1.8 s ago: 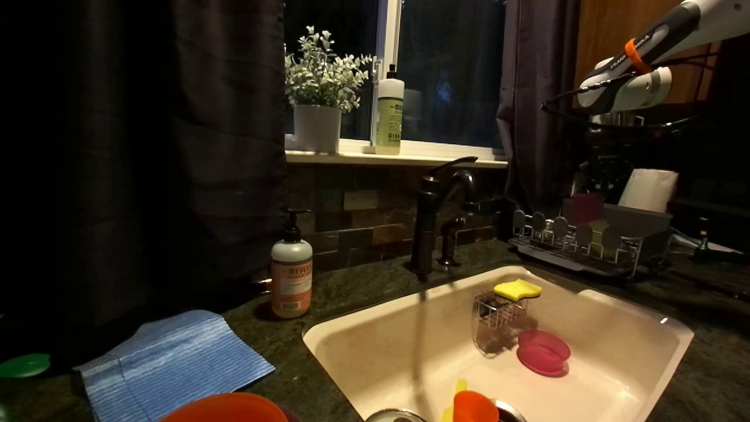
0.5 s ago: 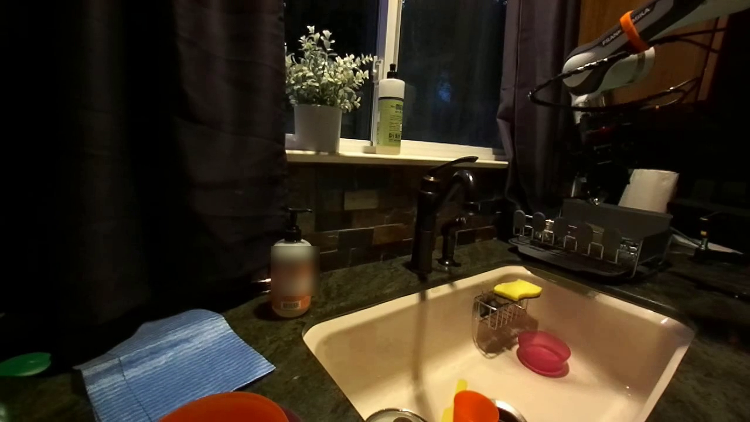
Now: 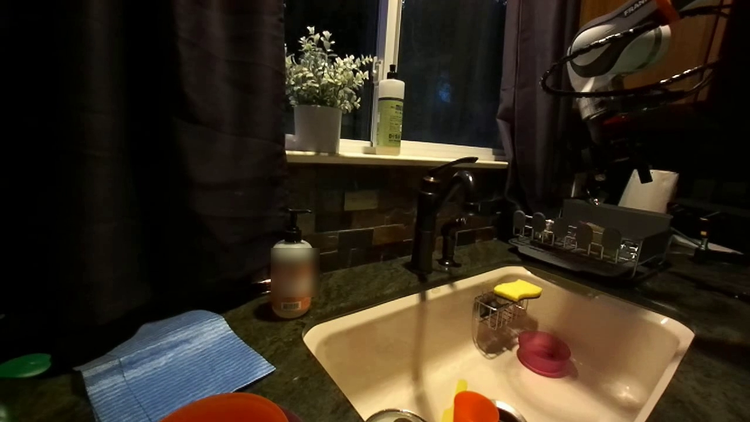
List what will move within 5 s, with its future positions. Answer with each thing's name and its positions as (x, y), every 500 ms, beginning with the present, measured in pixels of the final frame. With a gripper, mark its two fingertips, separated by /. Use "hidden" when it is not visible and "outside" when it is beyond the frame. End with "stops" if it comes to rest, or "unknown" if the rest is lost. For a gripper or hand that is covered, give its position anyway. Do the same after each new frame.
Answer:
gripper: (648, 182)/(613, 190) (657, 188)/(623, 196) (650, 208)/(627, 219) (638, 249)/(625, 264) (639, 252)/(628, 268) (596, 277)/(586, 293) (557, 315)/(549, 332) (540, 354)/(532, 375) (531, 373)/(522, 396) (521, 371)/(508, 392) (510, 375)/(495, 395)

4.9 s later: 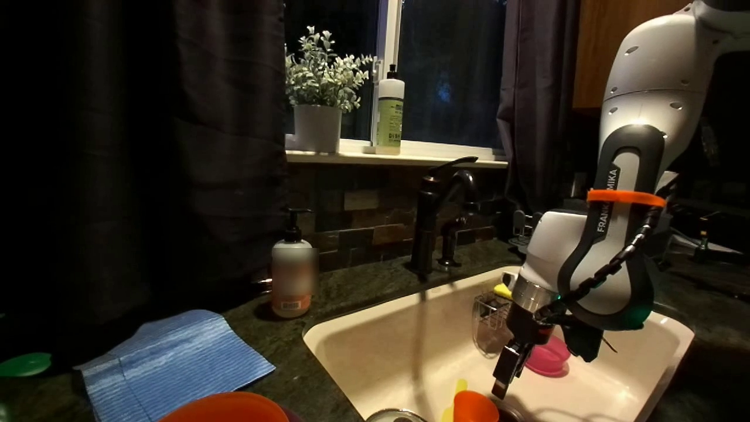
orange plastic cup: (475, 416) (472, 413) (470, 410) (468, 405) (476, 383) (490, 353) (525, 296) (548, 248) (553, 215) (556, 202) (565, 192)
gripper: (513, 374)/(498, 395) (502, 379)/(486, 398) (490, 393)/(481, 402) (475, 387)/(474, 387) (471, 375)/(470, 375) (496, 333)/(495, 334) (539, 274)/(537, 275) (563, 221)/(561, 222) (567, 202)/(565, 202) (568, 191)/(567, 191) (583, 163)/(582, 163)

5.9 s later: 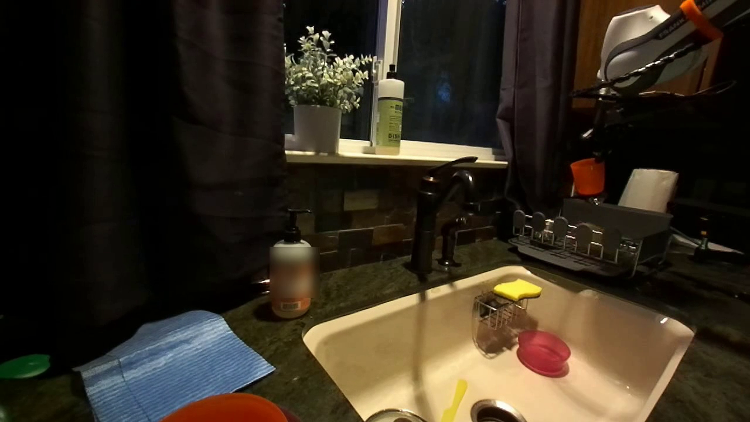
orange plastic cup: (587, 177) (587, 179) (581, 188) (575, 193) (573, 201) (574, 208) (577, 214) (587, 216) (599, 218) stops
light green plastic cup: (598, 238) (598, 238) (598, 238) (598, 238) (598, 238) (598, 238) (598, 238) (608, 239) (615, 238) stops
gripper: (602, 161)/(601, 162) (602, 163)/(600, 163) (596, 173)/(595, 173) (586, 180)/(584, 180) (586, 188)/(585, 189) (588, 195)/(586, 195) (590, 200)/(589, 200) (602, 201)/(600, 201) (611, 206)/(609, 206) stops

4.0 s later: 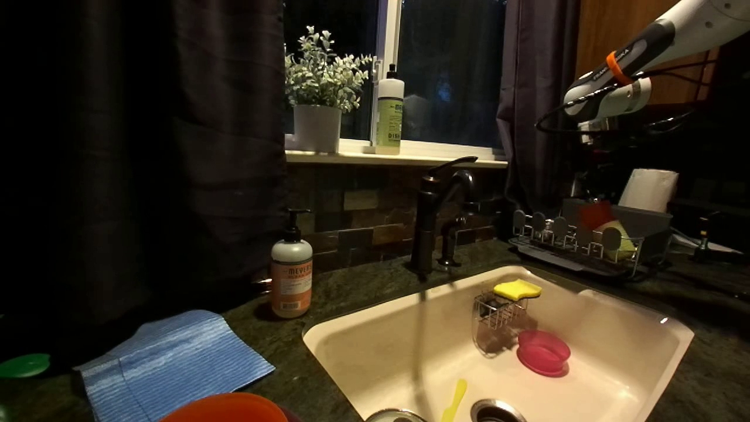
orange plastic cup: (599, 218) (604, 219) (605, 220) (599, 221) (595, 225) (592, 230) stops
gripper: (611, 206)/(609, 206) (619, 205)/(618, 205) (615, 207)/(613, 207) (612, 209)/(611, 209) (615, 212)/(614, 213) (620, 207)/(602, 212) (616, 185)/(582, 191) (612, 169)/(580, 171) (614, 150)/(584, 151) (612, 139)/(583, 139) (613, 136)/(583, 136)

